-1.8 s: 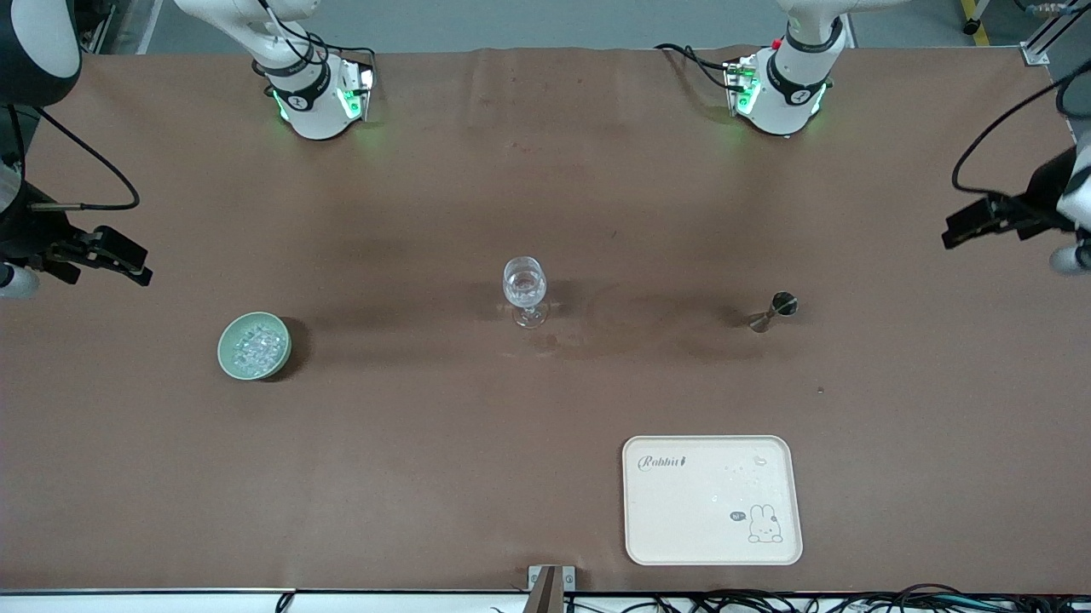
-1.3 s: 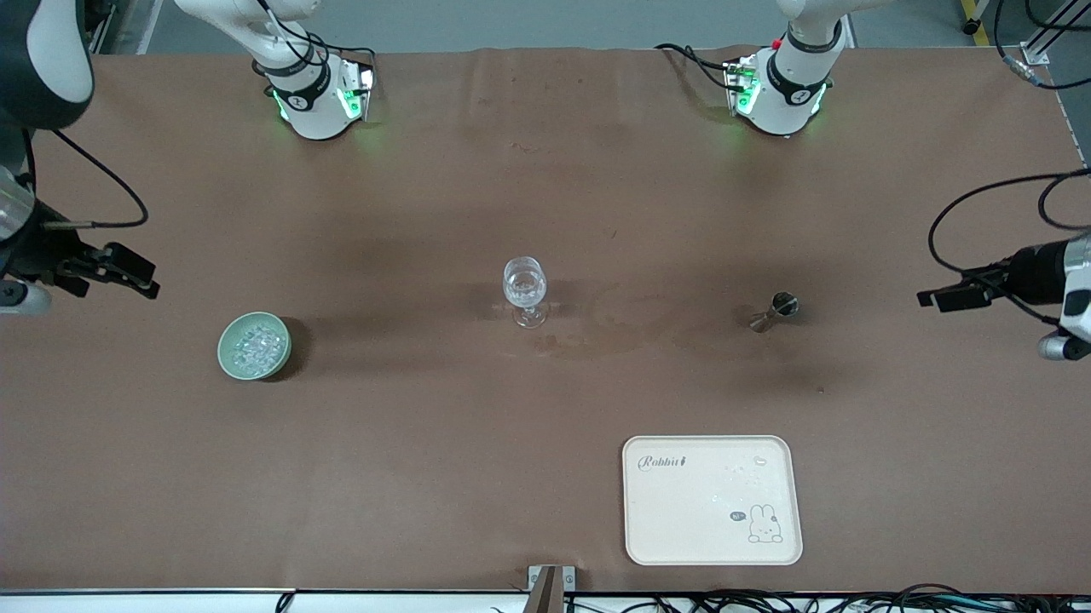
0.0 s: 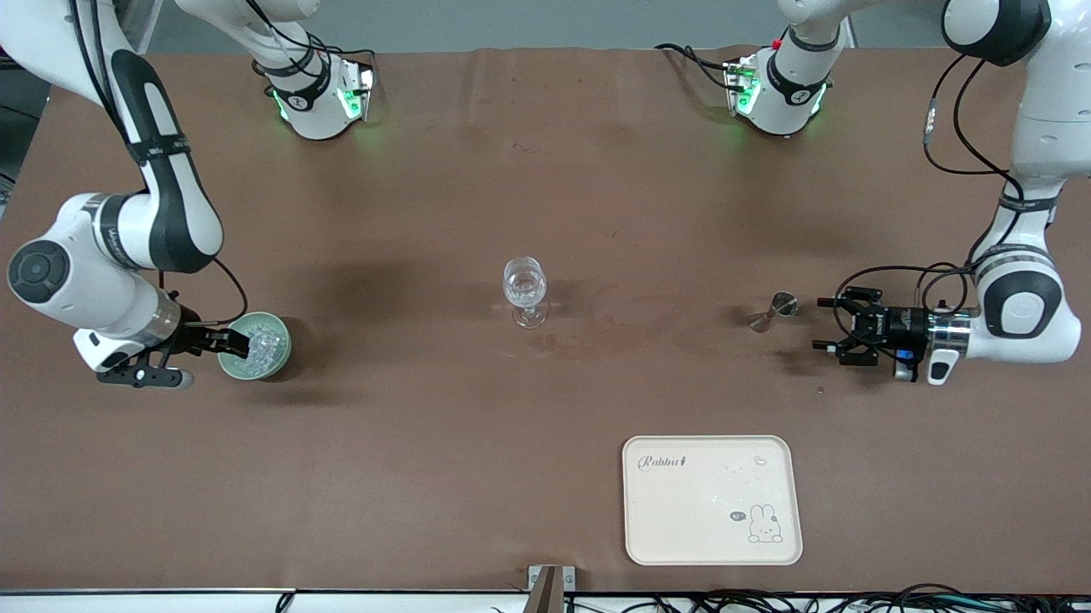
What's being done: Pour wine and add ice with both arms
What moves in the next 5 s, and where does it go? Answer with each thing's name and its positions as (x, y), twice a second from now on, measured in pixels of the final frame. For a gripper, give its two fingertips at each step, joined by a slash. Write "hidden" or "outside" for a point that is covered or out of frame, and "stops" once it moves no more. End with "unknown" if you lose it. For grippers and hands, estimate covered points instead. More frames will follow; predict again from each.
metal jigger: (774, 312) (774, 312) (774, 312) (774, 312) (763, 317) (749, 325) (734, 333) (674, 332) (617, 328) (590, 311) (562, 295)
clear ice cube: (262, 346) (262, 346) (262, 346) (262, 346) (223, 327) (166, 301) (110, 275) (94, 258) (82, 243) stops
robot's left gripper: (813, 343)/(817, 304) (789, 331)/(793, 297) (771, 330)/(775, 300) (761, 323)/(764, 302) (761, 320)/(762, 311) (747, 334)/(748, 324) (722, 342)/(723, 332) (676, 349)/(678, 337) (604, 340)/(605, 328) (577, 319)/(579, 307) (564, 303)/(566, 292)
robot's right gripper: (200, 351)/(243, 353) (225, 347)/(261, 349) (237, 344)/(265, 346) (243, 344)/(267, 345) (250, 345)/(261, 346) (192, 334)/(205, 335) (106, 273)/(122, 274) (77, 231)/(94, 231) stops

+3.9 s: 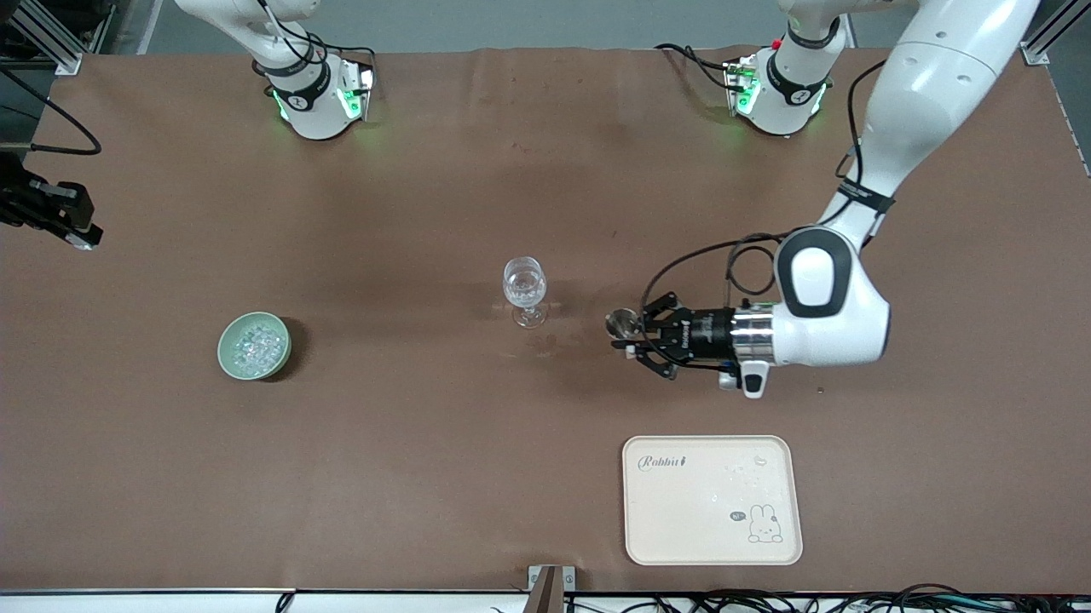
metal jigger: (622, 330) (594, 314) (566, 298) (545, 285) (544, 280) (544, 280) (556, 291) (575, 307) (595, 324) (701, 370) (769, 390)
clear ice cube: (82, 243) (82, 243) (82, 243) (82, 243) (82, 243) (82, 243) (104, 248) (138, 255) (172, 262) (343, 280) (482, 267)
robot's left gripper: (616, 344)/(617, 332) (578, 321)/(580, 309) (566, 305)/(568, 294) (559, 298)/(562, 288) (557, 294)/(559, 284) (555, 293)/(558, 283) (557, 290)/(560, 280) (555, 287)/(557, 277) (596, 331)/(597, 319) (694, 387)/(693, 375) (765, 391)/(764, 380)
robot's right gripper: (80, 237)/(98, 238) (80, 238)/(98, 238) (80, 238)/(98, 238) (81, 237)/(98, 238) (81, 237)/(98, 238) (82, 237)/(99, 238) (84, 237)/(101, 238) (89, 238)/(107, 238) (159, 254)/(176, 253) (339, 278)/(354, 278) (471, 270)/(484, 271)

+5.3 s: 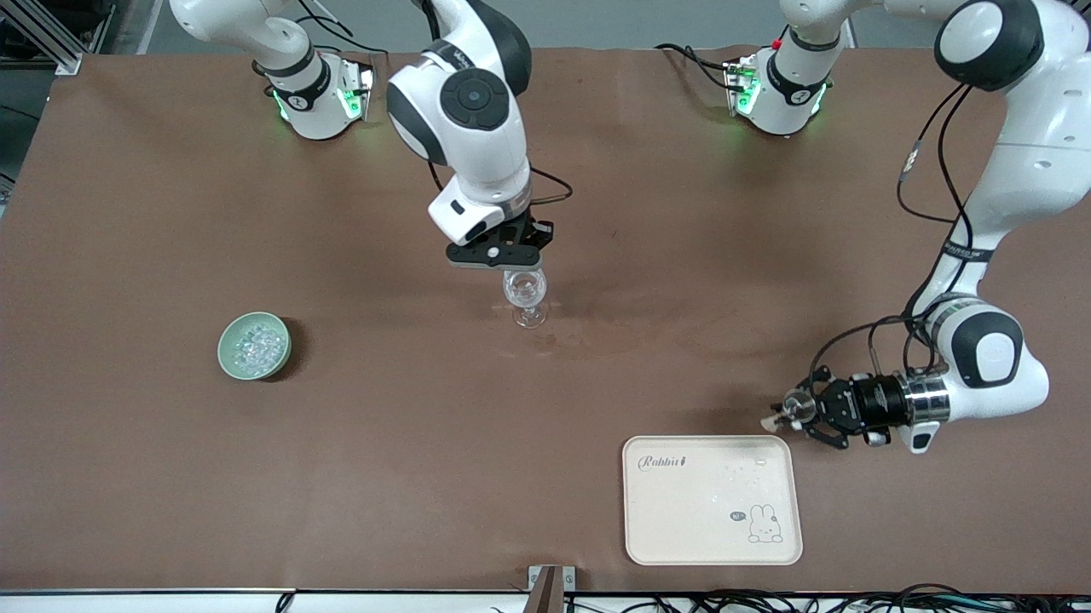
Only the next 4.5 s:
metal jigger: (789, 412) (786, 477) (780, 477) stops
clear ice cube: (530, 259) (534, 268) (531, 273) (528, 278) stops
robot's left gripper: (775, 421)/(773, 409) (775, 491)/(769, 480) (764, 490)/(758, 479) (775, 501)/(757, 469) (813, 487)/(795, 436) (829, 454)/(822, 403) (862, 436)/(866, 385) (898, 387)/(939, 354) (942, 329)/(1010, 316) (951, 251)/(1026, 245)
robot's right gripper: (508, 256)/(521, 257) (527, 263)/(539, 263) (517, 271)/(529, 272) (507, 270)/(538, 271) (465, 288)/(519, 295) (292, 313)/(353, 325) (115, 265)/(186, 273) (62, 223)/(137, 227) (51, 208)/(126, 207) (45, 229)/(121, 228)

